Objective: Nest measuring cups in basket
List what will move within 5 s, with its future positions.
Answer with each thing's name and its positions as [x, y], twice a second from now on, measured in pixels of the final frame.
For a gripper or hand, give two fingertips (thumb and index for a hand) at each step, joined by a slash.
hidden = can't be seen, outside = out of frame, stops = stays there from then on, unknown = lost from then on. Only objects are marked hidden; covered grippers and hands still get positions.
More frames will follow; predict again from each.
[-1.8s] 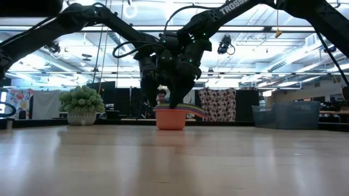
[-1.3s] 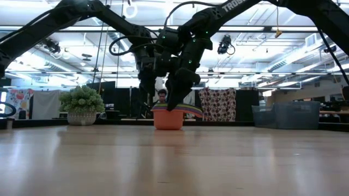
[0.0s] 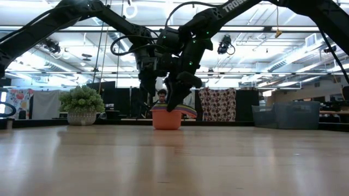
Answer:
orange measuring cup: [168, 119] [154, 115] [130, 114] stops
large purple measuring cup: [168, 115] [159, 113] [133, 114] stops
green measuring cup: [170, 111] [164, 111] [138, 115] [138, 115] [138, 115] [138, 115] [138, 115] [138, 115] [138, 115] [139, 115] [141, 115]
small dark purple measuring cup: [170, 108] [175, 124] stops
robot's left gripper: [153, 96]/[154, 95] [153, 96]/[153, 95] [152, 96]/[153, 95] [146, 88]/[146, 87] [134, 81]/[135, 80] [128, 82]/[129, 82] [124, 98]/[125, 97] [120, 109]/[121, 109] [123, 112]/[124, 111] [124, 113]/[125, 113] [129, 113]/[129, 112]
robot's right gripper: [175, 122]/[173, 121] [181, 129]/[181, 128] [184, 130]/[184, 130] [179, 120]/[179, 120] [168, 91]/[167, 90] [165, 87]/[165, 85] [156, 84]/[156, 83] [147, 88]/[148, 88] [138, 105]/[138, 105] stops

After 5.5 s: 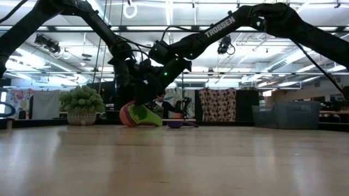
orange measuring cup: [132, 114] [132, 114] [135, 111] [146, 117] [148, 118] stops
large purple measuring cup: [136, 114] [136, 114] [139, 108] [147, 113] stops
green measuring cup: [142, 115] [142, 114] [144, 106] [148, 110] stops
robot's left gripper: [129, 113]/[130, 112] [131, 113]/[132, 112] [130, 114]/[131, 114] [130, 117]/[130, 117] [120, 120]/[121, 119] [127, 113]/[127, 113] [128, 115]/[128, 115] [130, 116]/[130, 116] [131, 116]/[131, 116] [135, 116]/[135, 116] [137, 115]/[137, 115]
robot's right gripper: [138, 105]/[139, 106] [138, 105]/[139, 106] [139, 105]/[140, 105] [143, 109]/[144, 109] [143, 95]/[144, 96] [162, 93]/[163, 94] [170, 97]/[171, 98] [168, 96]/[170, 98] [165, 107]/[167, 108] [159, 105]/[161, 106] [161, 99]/[162, 101]

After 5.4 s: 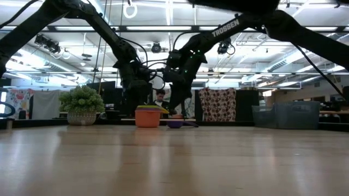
hand on the right: outside [297, 5]/[284, 0] outside outside [306, 108]/[274, 86] [238, 87]/[221, 66] [261, 42]/[246, 24] outside outside outside outside
robot's left gripper: [137, 115]/[137, 115] [138, 115]/[138, 115] [139, 115]/[139, 115] [139, 117]/[139, 117] [139, 127]/[139, 126] [143, 126]/[143, 126] [139, 127]/[139, 127] [134, 118]/[134, 118] [132, 116]/[132, 116] stops
robot's right gripper: [170, 106]/[172, 107] [162, 103]/[164, 105] [170, 107]/[173, 110] [166, 116]/[168, 119] [162, 113]/[164, 115] [156, 108]/[158, 111] [165, 106]/[167, 108] [179, 105]/[179, 107] [176, 109]/[175, 111] [182, 121]/[180, 122] [180, 119]/[179, 120]

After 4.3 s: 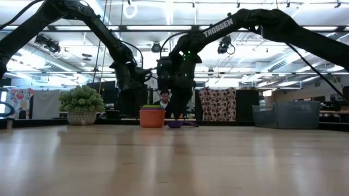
small dark purple measuring cup: [178, 124] [178, 124] [178, 124] [177, 117] [176, 109] [174, 102] [167, 104] [160, 106] [154, 108] stops
robot's left gripper: [132, 116]/[132, 116] [132, 116]/[132, 116] [132, 116]/[132, 116] [132, 116]/[132, 116] [131, 116]/[131, 116] [128, 116]/[128, 116] [126, 111]/[126, 111] [125, 106]/[125, 106] [125, 106]/[125, 106] [126, 106]/[126, 106] [132, 107]/[133, 107]
robot's right gripper: [178, 117]/[176, 119] [181, 121]/[180, 121] [179, 119]/[178, 120] [182, 127]/[180, 128] [181, 125]/[181, 125] [178, 103]/[177, 103] [160, 97]/[160, 97] [159, 105]/[159, 105] [159, 105]/[156, 103] [158, 90]/[157, 89] [166, 95]/[167, 96]

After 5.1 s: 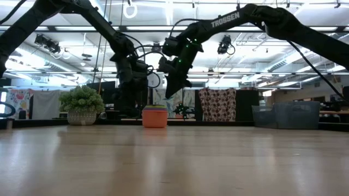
robot's left gripper: [132, 109]/[133, 108] [133, 115]/[133, 115] [139, 115]/[139, 115] [142, 118]/[143, 118] [149, 117]/[149, 117] [148, 117]/[148, 117] [149, 117]/[149, 117] [154, 115]/[154, 115] [141, 112]/[141, 112] [152, 95]/[152, 95] [159, 96]/[159, 96]
robot's right gripper: [167, 97]/[167, 97] [166, 97]/[166, 97] [165, 107]/[165, 107] [161, 104]/[161, 104] [160, 104]/[160, 104] [167, 98]/[167, 99] [168, 108]/[168, 109] [163, 106]/[163, 106] [172, 98]/[172, 98] [173, 91]/[173, 91] [182, 94]/[182, 94]

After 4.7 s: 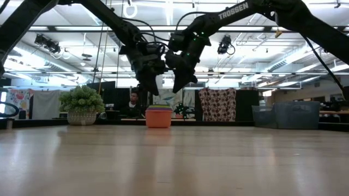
orange measuring cup: [159, 119] [159, 119] [159, 119] [154, 119] [139, 119] [133, 119] stops
large purple measuring cup: [159, 115] [159, 115] [159, 115] [154, 115] [140, 114] [134, 114] stops
green measuring cup: [159, 111] [159, 111] [159, 111] [154, 111] [141, 111] [136, 111] stops
small dark purple measuring cup: [159, 108] [159, 108] [159, 108] [154, 108] [141, 108] [136, 108] stops
robot's left gripper: [158, 95]/[158, 94] [157, 101]/[157, 101] [156, 111]/[156, 111] [151, 106]/[150, 105] [136, 107]/[136, 107] [138, 97]/[138, 97] [148, 80]/[148, 80] [150, 80]/[150, 79] [148, 80]/[148, 80] [143, 82]/[144, 81] [140, 83]/[140, 81]
robot's right gripper: [174, 92]/[174, 92] [192, 92]/[192, 92] [198, 83]/[198, 83] [198, 83]/[198, 83] [200, 84]/[200, 84] [205, 70]/[205, 70] [226, 26]/[226, 27] outside [255, 20]/[255, 20] [252, 19]/[251, 20] [251, 19]/[251, 20]

